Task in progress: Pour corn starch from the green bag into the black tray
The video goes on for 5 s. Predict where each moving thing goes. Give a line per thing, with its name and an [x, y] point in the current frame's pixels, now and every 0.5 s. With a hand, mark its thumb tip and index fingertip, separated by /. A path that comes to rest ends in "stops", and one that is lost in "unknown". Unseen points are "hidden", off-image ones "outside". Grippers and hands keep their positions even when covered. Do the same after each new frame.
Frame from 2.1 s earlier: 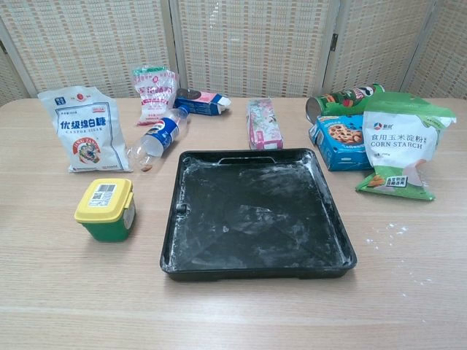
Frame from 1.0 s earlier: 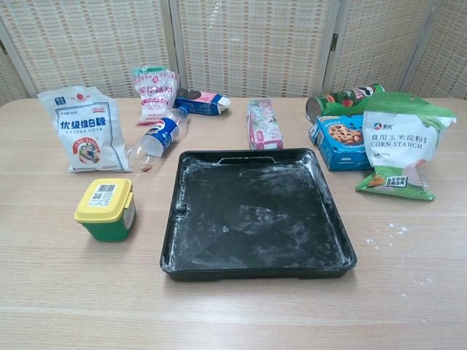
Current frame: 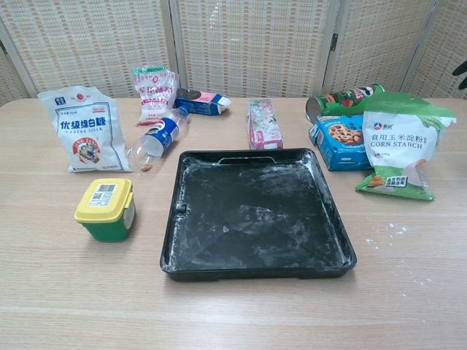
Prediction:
green and white corn starch bag: [401, 146] [401, 146] [394, 153] [385, 166] [389, 187] [397, 220] [397, 243] [397, 262] stops
right robot hand: [466, 118]/[453, 74] [455, 133]/[435, 95] [436, 153]/[423, 112] [419, 173]/[410, 125] [433, 188]/[409, 144] [447, 201]/[399, 172] [460, 183]/[412, 149] [452, 194]/[391, 148] [434, 232]/[347, 178] [436, 240]/[340, 200] [426, 249]/[326, 220]

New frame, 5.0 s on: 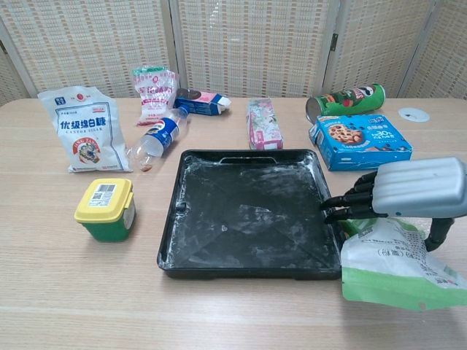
green and white corn starch bag: [394, 262] [398, 258] [395, 257] [390, 244] [375, 207] [346, 160] [314, 147] [300, 143] [297, 140] [298, 143] [302, 149]
black tray: [252, 211] [269, 214] stops
right robot hand: [426, 249]/[326, 220] [431, 254]/[349, 231] [425, 251]/[351, 223] [418, 240]/[351, 205] [406, 208]/[350, 176] [377, 161]/[334, 136] [342, 139]/[307, 119] [327, 128]/[293, 112] [323, 126]/[290, 112] [322, 131]/[290, 117] [324, 140]/[292, 124]

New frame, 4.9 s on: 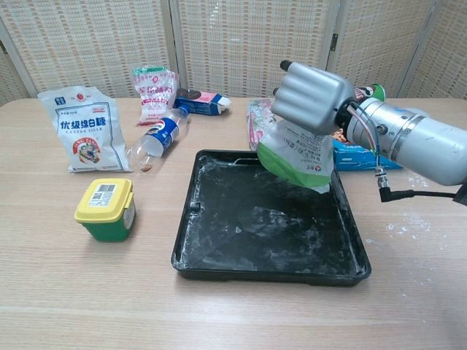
green and white corn starch bag: [301, 147] [306, 157] [301, 150] [296, 148] [300, 153] [313, 148] [323, 139] [319, 139] [341, 137] [379, 158] [367, 177]
right robot hand: [323, 137]/[291, 121] [328, 151]/[295, 134] [325, 144]/[293, 125] [324, 143]/[293, 122] [327, 156]/[302, 129] [331, 159]/[314, 125] [331, 156]/[322, 119] [318, 162]/[319, 125] [337, 161]/[340, 125] [377, 176]/[377, 140] [377, 192]/[373, 154]

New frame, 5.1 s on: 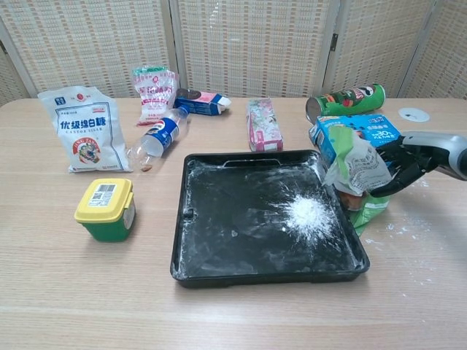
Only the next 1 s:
green and white corn starch bag: [358, 178] [348, 174] [348, 174]
right robot hand: [371, 193]/[366, 155] [384, 190]/[372, 147] [437, 171]/[416, 119]

